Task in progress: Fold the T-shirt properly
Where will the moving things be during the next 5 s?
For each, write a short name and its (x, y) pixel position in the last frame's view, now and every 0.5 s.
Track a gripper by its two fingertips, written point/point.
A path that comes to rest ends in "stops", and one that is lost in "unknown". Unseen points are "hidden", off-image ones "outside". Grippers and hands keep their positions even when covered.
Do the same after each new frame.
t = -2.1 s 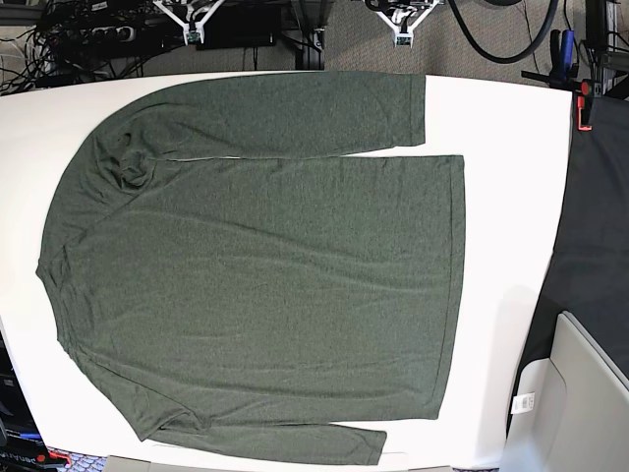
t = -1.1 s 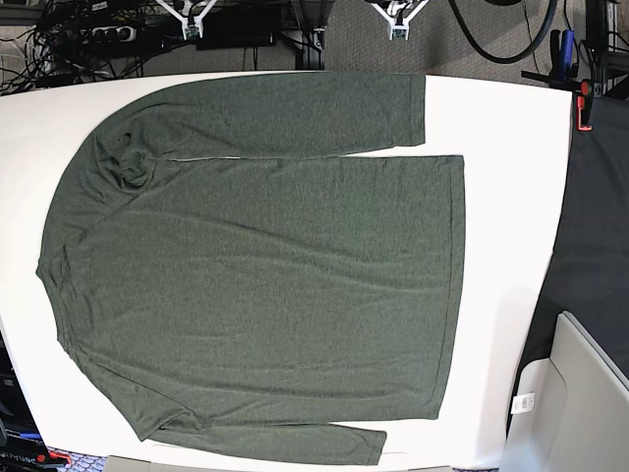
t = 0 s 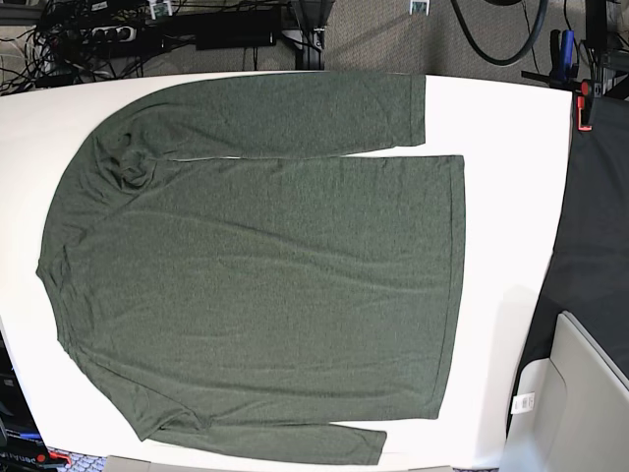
robot's left gripper: outside (425, 17)/(424, 17) (441, 68)/(439, 68) (440, 97)/(439, 97) (415, 73)/(407, 72) (421, 76)/(403, 72) (412, 99)/(393, 97) (433, 101)/(416, 102) (409, 96)/(391, 96) (401, 98)/(400, 98) (400, 95)/(398, 95)
robot's right gripper: outside (151, 13)/(150, 14) (103, 36)/(102, 37) (96, 42)/(95, 42) (97, 43)/(95, 43) (97, 42)/(96, 43) (97, 42)/(96, 43) (97, 46)/(96, 46) (97, 46)/(96, 46) (77, 63)/(76, 63) (78, 91)/(54, 94)

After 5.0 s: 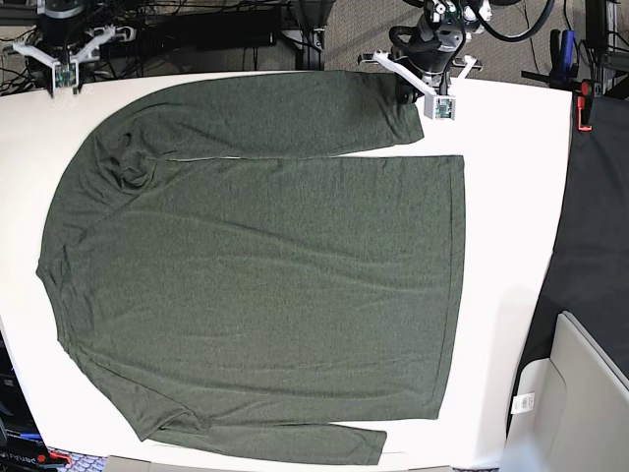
white T-shirt: hidden hidden hidden hidden (609, 275) (609, 275) (609, 275) (612, 284) (618, 305) (621, 310) (610, 310)
robot's left gripper: (400, 95)/(398, 95) (400, 95)/(398, 95) (401, 95)/(399, 95) (401, 95)/(399, 95) (401, 95)/(399, 95) (401, 95)/(399, 95) (412, 77)/(410, 77) (420, 73)/(419, 73) (420, 74)/(419, 74) (412, 72)/(411, 71) (410, 71)/(409, 71)
robot's right gripper: (77, 88)/(55, 91) (116, 122)/(93, 122) (106, 109)/(88, 102) (106, 128)/(89, 120) (118, 136)/(105, 129) (133, 124)/(131, 124) (88, 94)/(86, 94) (73, 91)/(69, 90) (114, 115)/(100, 112) (128, 131)/(113, 127) (131, 135)/(127, 133)

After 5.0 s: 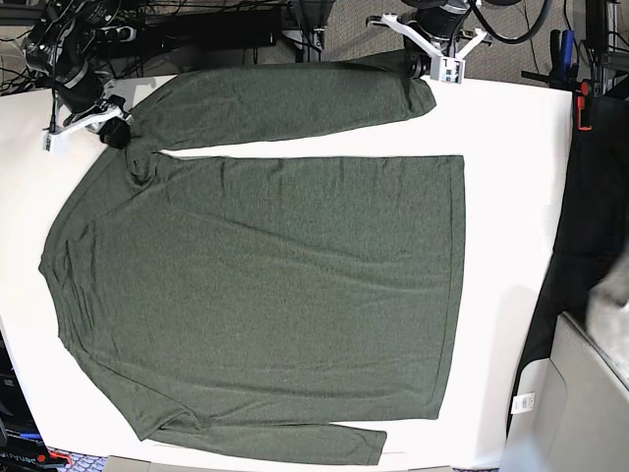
dark green long-sleeved shirt: (260, 268) (258, 266) (245, 260) (244, 269) (245, 279) stops
white T-shirt: (610, 310) (593, 240) (603, 260) (616, 288) (620, 300) (622, 305) stops
robot's left gripper: (410, 71)/(409, 71) (411, 72)/(409, 72) (422, 73)/(420, 73) (424, 111)/(422, 111) (428, 189)/(427, 189) (429, 203)/(427, 203) (456, 204)/(444, 204) (460, 156)/(439, 155) (455, 141)/(434, 140) (448, 132)/(423, 138) (445, 135)/(426, 147)
robot's right gripper: (131, 135)/(127, 133) (109, 119)/(107, 118) (75, 96)/(74, 96) (69, 132)/(68, 132) (84, 182)/(83, 181) (112, 211)/(110, 210) (113, 205)/(104, 200) (110, 173)/(101, 168) (86, 162)/(77, 157) stops

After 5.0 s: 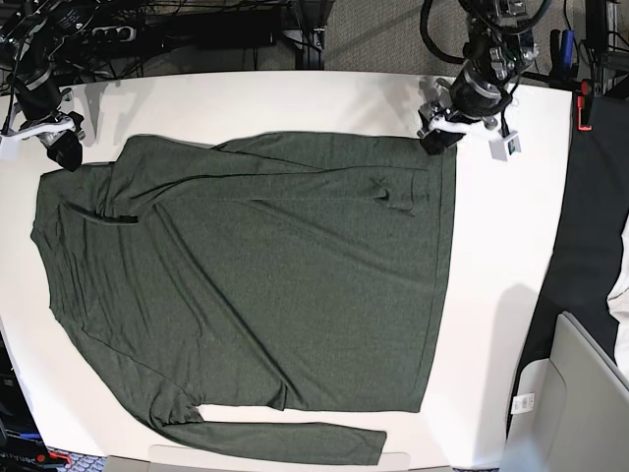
dark green long-sleeved shirt: (247, 282) (247, 282) (247, 282) (248, 281) (250, 277) (252, 275) (252, 275) (253, 270) (254, 265) stops
robot's left gripper: (445, 135)/(426, 147) (440, 142)/(423, 156) (433, 157)/(422, 167) (432, 157)/(431, 158) (447, 145)/(446, 146) (449, 145)/(448, 146) (449, 145)/(448, 146) (449, 128)/(448, 128) stops
robot's right gripper: (81, 163)/(72, 158) (81, 162)/(73, 157) (81, 162)/(73, 157) (77, 159)/(68, 154) (88, 156)/(80, 150) (98, 182)/(87, 168) (102, 192)/(97, 186) (87, 166)/(87, 165) (72, 130)/(71, 130) (40, 141)/(39, 141) (27, 160)/(27, 159)

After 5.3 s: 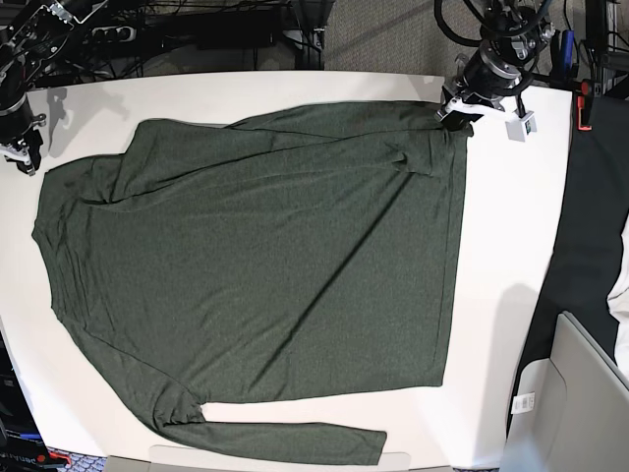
dark green long-sleeved shirt: (254, 265) (254, 265) (254, 265) (251, 254) (244, 236) (243, 250) (245, 272) (247, 281) stops
robot's left gripper: (448, 124)/(447, 125) (448, 124)/(447, 124) (448, 124)/(447, 124) (449, 111)/(448, 111) (449, 87)/(448, 88) (463, 117)/(462, 117) (468, 177)/(467, 178) (466, 210)/(465, 211) (465, 239)/(465, 240) (466, 229)/(460, 235) (465, 198)/(454, 206)
robot's right gripper: (40, 169)/(39, 167) (64, 184)/(62, 175) (71, 183)/(71, 183) (61, 152)/(60, 151) (29, 131)/(29, 130) (24, 155)/(24, 154) (23, 195)/(22, 194) (48, 220)/(48, 219) (52, 236)/(52, 235) (55, 242)/(53, 235) (46, 239)/(41, 226)

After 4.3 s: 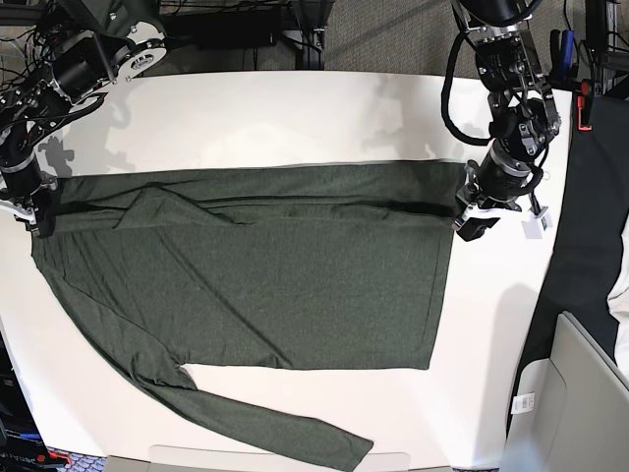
dark green long-sleeved shirt: (247, 283) (246, 283) (246, 283) (246, 283) (246, 283) (246, 283) (246, 283) (246, 283) (249, 279) (252, 275) (249, 255)
robot's left gripper: (466, 231)/(463, 235) (465, 211)/(458, 217) (467, 177)/(453, 187) (457, 162)/(443, 171) (441, 152)/(432, 167) (437, 168)/(429, 183) (429, 176)/(428, 177) (431, 177)/(430, 178) (434, 170)/(434, 172) (438, 159)/(437, 160) (440, 143)/(440, 144)
robot's right gripper: (53, 236)/(52, 235) (49, 242)/(47, 235) (53, 211)/(49, 199) (47, 197)/(42, 185) (48, 196)/(43, 184) (42, 187)/(38, 175) (42, 184)/(38, 172) (48, 187)/(47, 174) (47, 204)/(47, 191) (43, 194)/(43, 193) (28, 143)/(28, 142)

